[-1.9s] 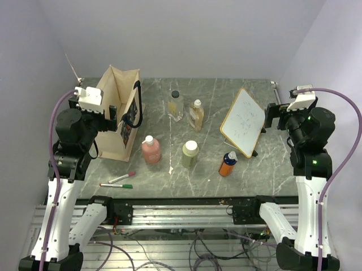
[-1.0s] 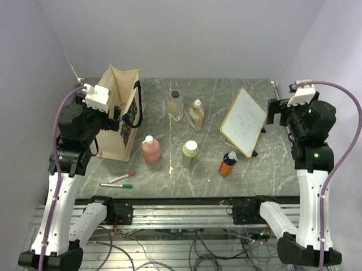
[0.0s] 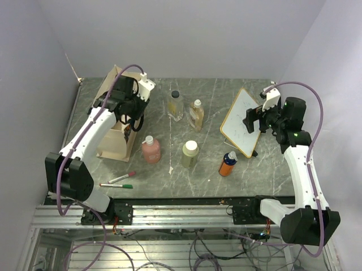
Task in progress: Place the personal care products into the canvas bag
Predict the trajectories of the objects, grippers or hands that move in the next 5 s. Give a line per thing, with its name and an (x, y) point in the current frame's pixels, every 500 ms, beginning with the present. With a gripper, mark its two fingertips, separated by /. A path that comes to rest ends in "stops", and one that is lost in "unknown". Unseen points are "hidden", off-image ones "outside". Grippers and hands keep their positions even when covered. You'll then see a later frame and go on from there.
pink pump bottle: (151, 150) (151, 150) (151, 150) (151, 150) (151, 150) (151, 150) (151, 150) (152, 152) (156, 135) (155, 113) (135, 95)
robot's left gripper: (139, 111)/(143, 114) (142, 114)/(143, 115) (142, 117)/(145, 119) (149, 116)/(158, 130) (150, 129)/(158, 143) (148, 139)/(154, 148) (149, 141)/(152, 146) (151, 144)/(153, 149) (154, 127)/(156, 134) (151, 104)/(155, 111) (126, 83)/(133, 87)
robot's right gripper: (243, 120)/(262, 111) (239, 126)/(257, 116) (238, 128)/(255, 117) stops

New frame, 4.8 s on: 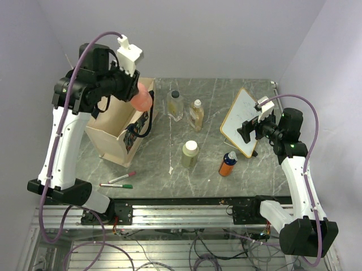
pink pump bottle: (140, 96) (127, 93) (130, 100) (130, 105) (129, 107) (129, 109) (129, 109) (129, 110) (129, 110) (129, 110) hidden
robot's left gripper: (133, 86)/(139, 91) (121, 81)/(128, 84) (128, 87)/(134, 90) (128, 92)/(134, 95) (129, 98)/(134, 100) (130, 97)/(136, 99) (126, 98)/(137, 102) (119, 90)/(137, 95) (120, 76)/(139, 84) (154, 85)/(168, 100) (166, 94)/(177, 108)

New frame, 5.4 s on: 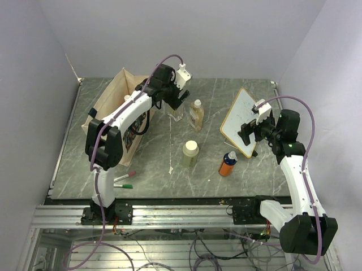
clear square bottle with yellow label: (176, 106) (176, 106) (175, 106) (174, 106) (172, 105) (167, 98) (157, 92) (134, 93) (119, 95) (118, 101) (120, 105)
robot's left gripper: (171, 91)/(182, 104) (171, 92)/(183, 104) (171, 95)/(181, 104) (172, 95)/(182, 104) (169, 98)/(179, 107) (163, 81)/(175, 92) (153, 73)/(167, 85) (127, 69)/(145, 79) (108, 78)/(127, 85) (107, 83)/(125, 89) (109, 87)/(127, 93)
robot's right gripper: (238, 132)/(255, 121) (239, 132)/(256, 121) (239, 132)/(256, 121) (239, 132)/(256, 121) (239, 133)/(256, 121) (238, 133)/(255, 121) (232, 130)/(247, 118) (194, 115)/(203, 99) (154, 118)/(162, 106) (146, 121)/(154, 113) (145, 117)/(147, 115)

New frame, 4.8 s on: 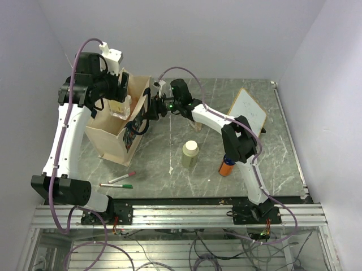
clear square bottle with yellow label: (119, 104) (121, 109) (123, 113) hidden hidden hidden hidden hidden hidden hidden hidden
robot's left gripper: (109, 87)/(126, 93) (112, 90)/(129, 97) (118, 99)/(133, 105) (120, 100)/(134, 106) (125, 101)/(138, 107) (128, 102)/(140, 109) (131, 103)/(143, 110) (133, 102)/(144, 110) (132, 102)/(144, 110) (131, 102)/(142, 109) (127, 98)/(141, 106)
robot's right gripper: (144, 118)/(148, 113) (148, 119)/(149, 118) (149, 118)/(150, 118) (149, 118)/(150, 117) (150, 115)/(150, 114) (152, 115)/(153, 113) (154, 114)/(154, 113) (155, 112)/(156, 110) (154, 112)/(156, 106) (156, 115)/(161, 104) (180, 116)/(185, 100)

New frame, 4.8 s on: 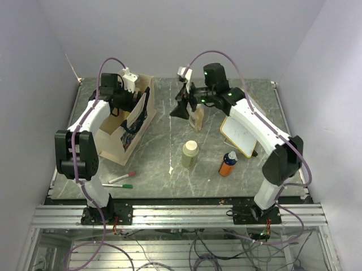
clear square bottle with yellow label: hidden hidden hidden hidden hidden hidden hidden hidden (125, 118) (125, 110) (124, 100)
robot's left gripper: (128, 102)/(142, 109) (125, 88)/(140, 97) (120, 71)/(137, 79) (116, 82)/(134, 91) (112, 116)/(127, 126) (112, 136)/(126, 145) (113, 143)/(126, 151) (114, 143)/(125, 150) (111, 129)/(123, 137) (110, 115)/(123, 123) (110, 102)/(124, 110)
robot's right gripper: (170, 114)/(175, 99) (195, 113)/(202, 98) (213, 109)/(223, 95) (217, 110)/(226, 96) (211, 113)/(219, 99) (211, 114)/(219, 101) stops

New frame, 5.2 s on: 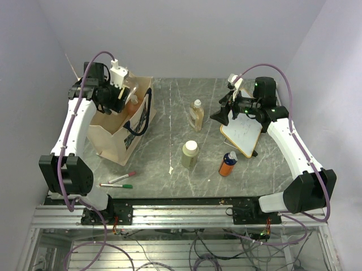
clear square bottle with yellow label: (124, 94) (128, 86) (159, 90) (178, 112) (181, 120) (182, 122) (184, 123) (187, 120) (191, 111) (194, 104) (194, 103)
robot's left gripper: (110, 99)/(124, 107) (113, 91)/(128, 101) (145, 92)/(156, 106) (162, 109)/(167, 126) (167, 116)/(171, 133) (169, 118)/(173, 135) (172, 117)/(175, 134) (172, 91)/(181, 114) (160, 93)/(173, 108) (163, 93)/(171, 114) (176, 100)/(180, 121)
robot's right gripper: (210, 116)/(218, 102) (195, 113)/(201, 97) (186, 106)/(191, 88) (189, 121)/(191, 100) (186, 130)/(186, 109) (184, 134)/(183, 117) (186, 133)/(185, 116) (193, 125)/(194, 114) (197, 109)/(200, 102) (200, 101)/(201, 98) (200, 101)/(200, 98)

